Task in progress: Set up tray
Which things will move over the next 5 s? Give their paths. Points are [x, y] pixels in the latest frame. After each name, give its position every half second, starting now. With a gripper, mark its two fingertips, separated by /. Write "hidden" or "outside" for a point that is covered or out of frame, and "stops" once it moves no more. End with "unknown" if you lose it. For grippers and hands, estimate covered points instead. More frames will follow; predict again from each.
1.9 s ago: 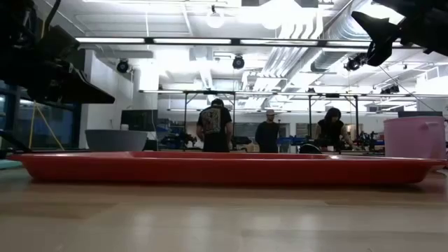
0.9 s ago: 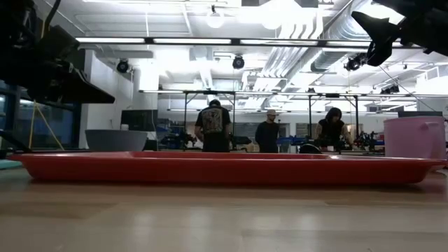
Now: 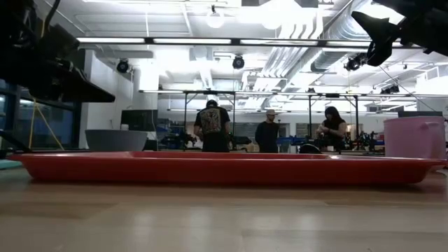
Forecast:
robot's left gripper: [112, 95]/[111, 95] [117, 30]/[117, 27] outside outside outside outside outside outside outside outside outside
robot's right gripper: outside/[354, 9] outside/[356, 4] outside outside outside outside [418, 34]/[428, 39] [440, 43]/outside outside outside outside

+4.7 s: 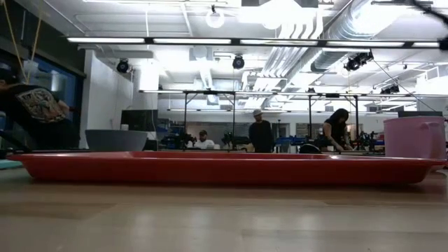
pink mug: [415, 143] [415, 143] [415, 143] [414, 143] [413, 143] [412, 143] [409, 143] stops
robot's right gripper: outside outside outside [419, 139]/[437, 127] [410, 159]/[429, 148] [416, 154]/[428, 147] [403, 150]/[413, 144] [386, 147]/[396, 142] [340, 99]/[347, 95] [380, 38]/[376, 46] [376, 86]/[370, 87]

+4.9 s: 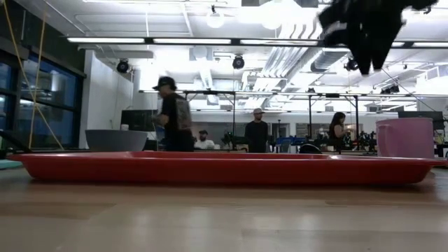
pink mug: [406, 143] [406, 143] [406, 143] [406, 143] [406, 143] [406, 143] [406, 143] [406, 143] [406, 143] [407, 142] [378, 129]
robot's right gripper: [375, 75]/[367, 77] [382, 97]/[383, 100] [367, 104]/[376, 105] [369, 108]/[380, 108] [367, 108]/[379, 108] [366, 118]/[378, 117] [371, 117]/[383, 116] [376, 127]/[390, 125] [374, 144]/[387, 143] [380, 143]/[381, 143] [348, 103]/[348, 103]

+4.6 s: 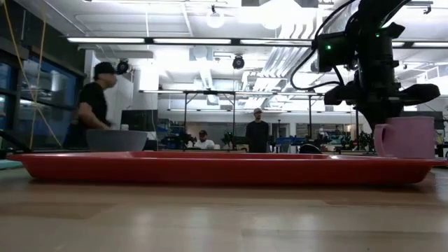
pink mug: [407, 142] [371, 126] [334, 110] [297, 94] [297, 112] [297, 129] [299, 133] [300, 133] [300, 136] stops
robot's right gripper: [379, 142]/[380, 142] [331, 85]/[331, 85] [304, 44]/[304, 44] [294, 93]/[294, 93] [290, 110]/[290, 110] [296, 132]/[296, 132] [294, 132]/[294, 132] [293, 133]/[293, 133] [290, 138]/[290, 138] [289, 140]/[290, 141] [286, 138]/[294, 141]

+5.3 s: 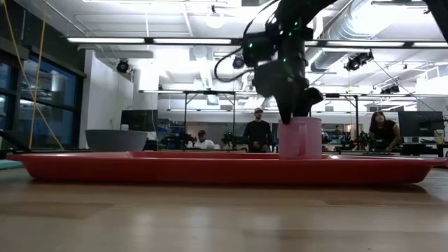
robot's right gripper: [285, 126]/[295, 131] [301, 80]/[311, 88] [377, 40]/[389, 50] [408, 6]/[429, 23] outside outside outside outside outside outside outside

